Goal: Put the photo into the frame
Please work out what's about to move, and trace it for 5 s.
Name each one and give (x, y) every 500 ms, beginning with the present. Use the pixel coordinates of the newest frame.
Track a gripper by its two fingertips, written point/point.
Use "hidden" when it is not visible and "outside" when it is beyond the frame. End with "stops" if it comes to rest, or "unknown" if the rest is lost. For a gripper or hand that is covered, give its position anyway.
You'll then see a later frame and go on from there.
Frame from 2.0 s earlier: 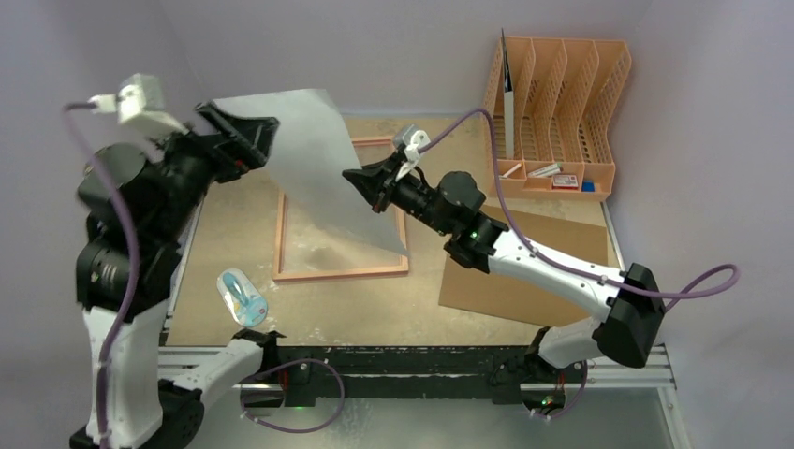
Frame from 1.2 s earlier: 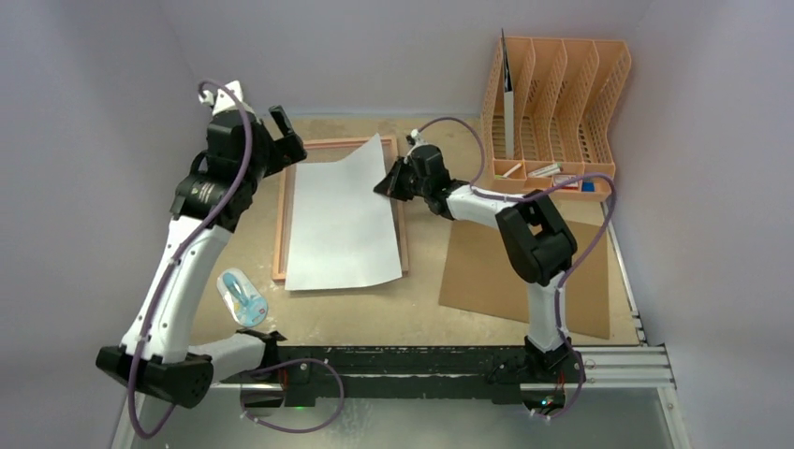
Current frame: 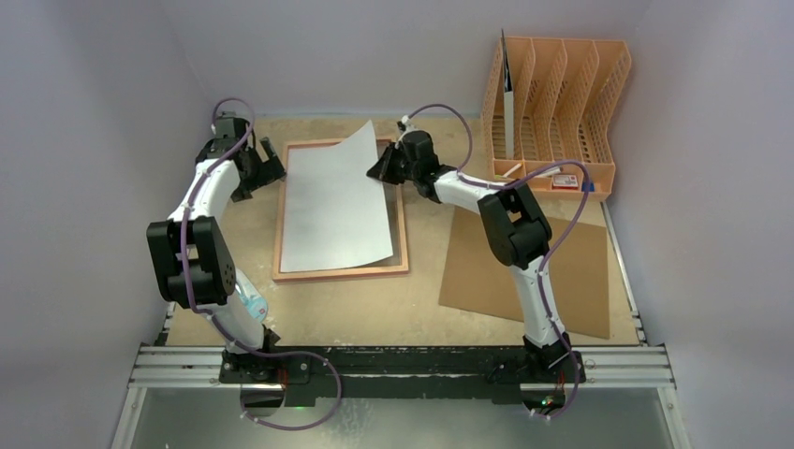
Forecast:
robot's left gripper: (251, 195)/(283, 179) (256, 194)/(287, 178) (259, 198)/(290, 181) (264, 197)/(294, 180) (303, 187)/(333, 174) (388, 223)/(416, 220) (430, 254)/(459, 252) (432, 261)/(462, 260) (438, 250)/(468, 251) (434, 243)/(463, 243) (438, 240)/(467, 239)
robot's right gripper: (369, 173)/(369, 173) (370, 173)/(371, 173) (374, 174)/(374, 174) (369, 172)/(387, 176) (414, 154)/(439, 159) (479, 202)/(510, 214) (544, 216)/(568, 241) (570, 232)/(586, 263) (590, 228)/(612, 256) (589, 213)/(623, 230) (576, 235)/(611, 243)

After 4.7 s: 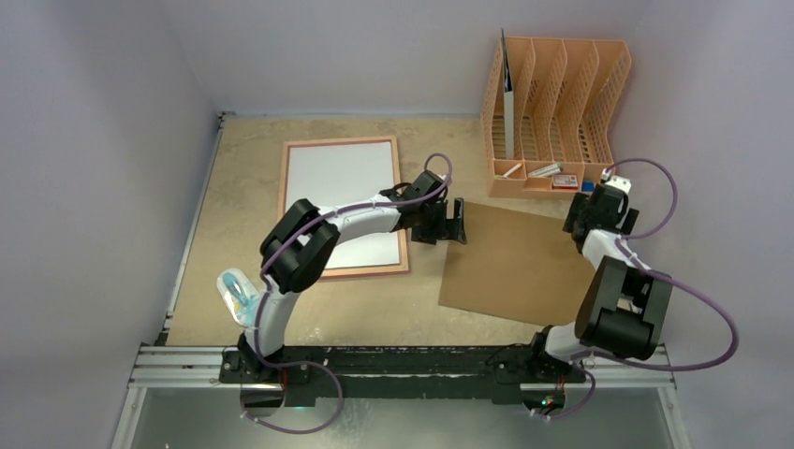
brown backing board: (526, 267) (529, 266) (530, 265) (527, 264) (515, 258) (498, 248) (497, 247) (497, 247) (496, 248) (496, 250) (486, 250)
robot's left gripper: (436, 242)/(465, 241) (439, 240)/(467, 239) (440, 239)/(468, 238) (438, 238)/(467, 237) (431, 231)/(460, 229) (414, 219)/(443, 216) (402, 213)/(432, 214) (416, 190)/(442, 196) (435, 188)/(454, 202) (436, 193)/(450, 208) (435, 195)/(447, 210)
robot's right gripper: (581, 226)/(616, 237) (587, 239)/(620, 246) (619, 254)/(630, 256) (610, 256)/(622, 257) (587, 237)/(599, 236) (569, 219)/(584, 218) (532, 181)/(540, 185) (468, 239)/(476, 248) (468, 256)/(477, 272) (468, 270)/(479, 288) (462, 281)/(474, 298)

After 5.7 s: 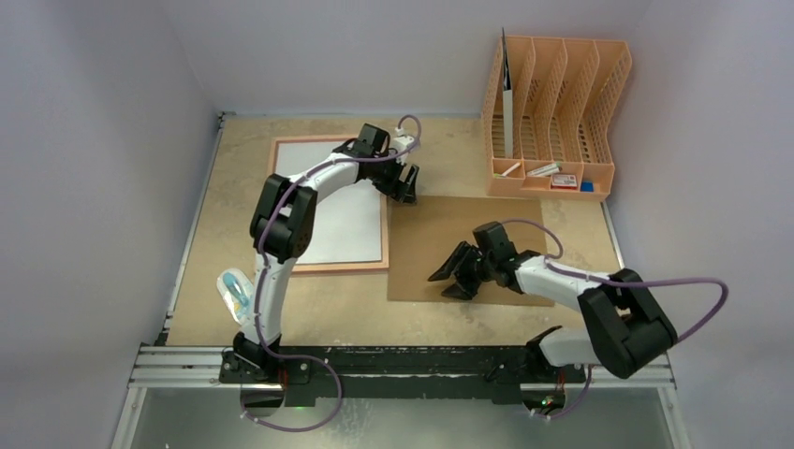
white photo sheet: (324, 202) (309, 205) (303, 208) stops
wooden picture frame: (324, 203) (309, 206) (303, 210) stops
brown backing board: (469, 249) (468, 249) (468, 249) (468, 249) (469, 251) (462, 252) (433, 254) (413, 259) (410, 262) (412, 258) (414, 247)
robot's left gripper: (397, 192)/(415, 203) (380, 195)/(405, 200) (371, 222)/(400, 217) (381, 236)/(407, 229) (392, 245)/(411, 239) (384, 244)/(403, 239) (352, 238)/(374, 235) (331, 251)/(358, 246) (325, 249)/(357, 241) (336, 252)/(359, 244) (347, 237)/(357, 233)
robot's right gripper: (430, 280)/(442, 292) (457, 208)/(481, 223) (530, 228)/(553, 247) (537, 225)/(558, 245) (525, 218)/(542, 234) (518, 222)/(533, 236) (487, 227)/(503, 240) (471, 234)/(486, 247) (471, 234)/(486, 247) (473, 234)/(487, 245) (477, 230)/(492, 241)

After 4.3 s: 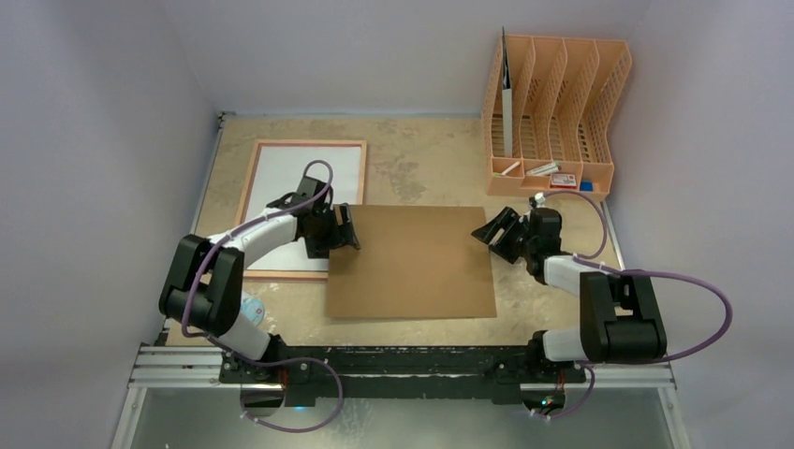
brown backing board: (411, 262) (416, 251) (410, 240) (404, 230) (390, 204) (388, 204) (385, 195) (383, 189) (384, 189) (386, 191) (404, 163)
robot's left gripper: (334, 255)/(360, 246) (343, 239)/(358, 233) (361, 225)/(368, 221) (372, 208)/(373, 207) (354, 181)/(355, 180) (352, 184)/(354, 183) (347, 171)/(348, 170) (345, 168)/(346, 167) (345, 167)/(346, 165) (342, 169)/(351, 154) (313, 115)/(335, 95)
robot's right gripper: (472, 234)/(486, 246) (475, 231)/(490, 242) (477, 231)/(493, 242) (470, 239)/(486, 252) (489, 195)/(510, 203) (450, 204)/(475, 192) (398, 236)/(423, 212) (378, 250)/(403, 225) (393, 237)/(406, 226) (405, 229)/(405, 229) (424, 211)/(424, 211)

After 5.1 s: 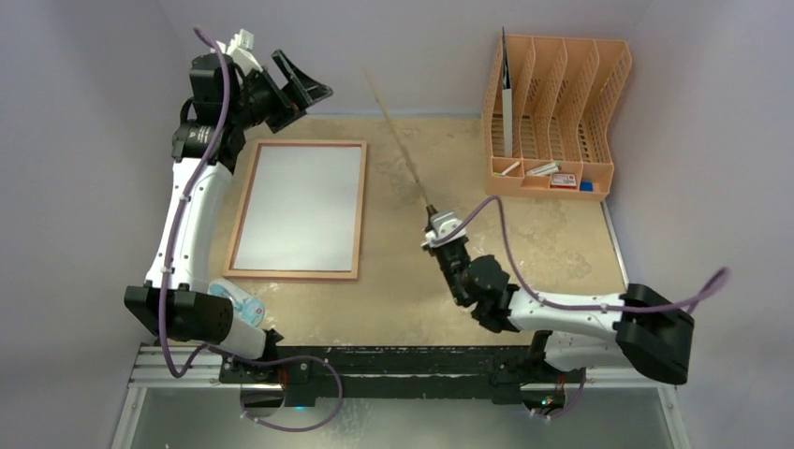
white photo sheet: (300, 208) (301, 208) (301, 208) (301, 208) (310, 208) (327, 210) (342, 215) (357, 221) (371, 227) stops
wooden picture frame: (300, 210) (301, 210) (301, 210) (301, 210) (310, 210) (326, 212) (341, 216) (356, 221) (371, 227) stops
brown backing board: (407, 159) (411, 159) (415, 160) (425, 160) (429, 160) (438, 163) (426, 176) (407, 191) (388, 207) (381, 211) (376, 214)
robot's left gripper: (306, 109)/(330, 90) (250, 128)/(287, 112) (225, 168)/(259, 154) (223, 193)/(256, 180) (250, 194)/(269, 184) (266, 196)/(282, 185) (289, 202)/(303, 188) (312, 219)/(325, 204) (300, 218)/(315, 205) (293, 219)/(307, 208) (296, 222)/(309, 212)
robot's right gripper: (428, 204)/(428, 204) (417, 180)/(417, 180) (429, 173)/(429, 173) (449, 168)/(449, 168) (451, 169)/(451, 169) (462, 159)/(462, 159) (440, 156)/(440, 156) (422, 186)/(422, 186) (428, 189)/(428, 189) (421, 189)/(421, 189) (416, 192)/(416, 192)

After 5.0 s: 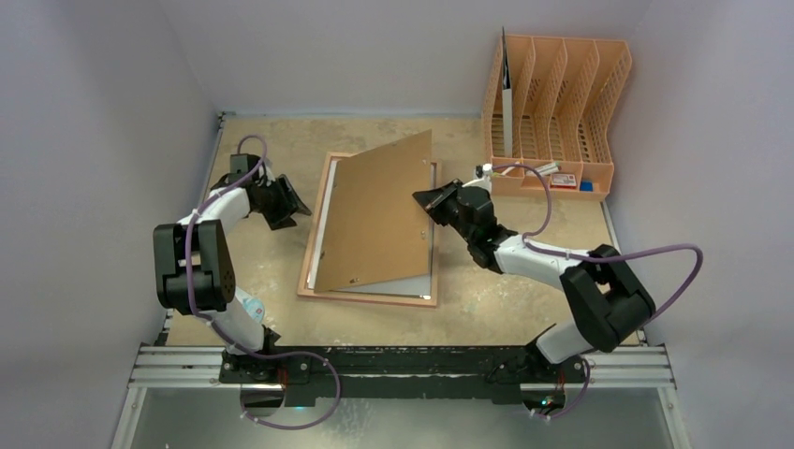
wooden picture frame: (375, 228) (375, 228) (375, 228) (373, 228) (373, 228) (372, 228) (372, 228) (372, 228) (372, 228) (376, 229) (393, 234)
brown backing board: (376, 215) (372, 215) (372, 215) (372, 215) (372, 217) (371, 219) (371, 224) (372, 227) (372, 227) (376, 228) (393, 234)
robot's left gripper: (296, 222)/(309, 212) (303, 226)/(317, 215) (305, 227)/(319, 216) (305, 227)/(319, 217) (305, 227)/(318, 217) (305, 228)/(318, 217) (304, 229)/(317, 218) (298, 228)/(314, 217) (303, 231)/(318, 221) (310, 234)/(319, 228) (331, 248)/(341, 241)
robot's right gripper: (416, 193)/(416, 193) (409, 194)/(409, 194) (410, 193)/(410, 193) (412, 197)/(412, 197) (413, 202)/(413, 202) (411, 205)/(412, 207) (408, 207)/(419, 219) (426, 200)/(442, 213) (435, 202)/(453, 213) (436, 198)/(453, 205) (420, 207)/(434, 209)

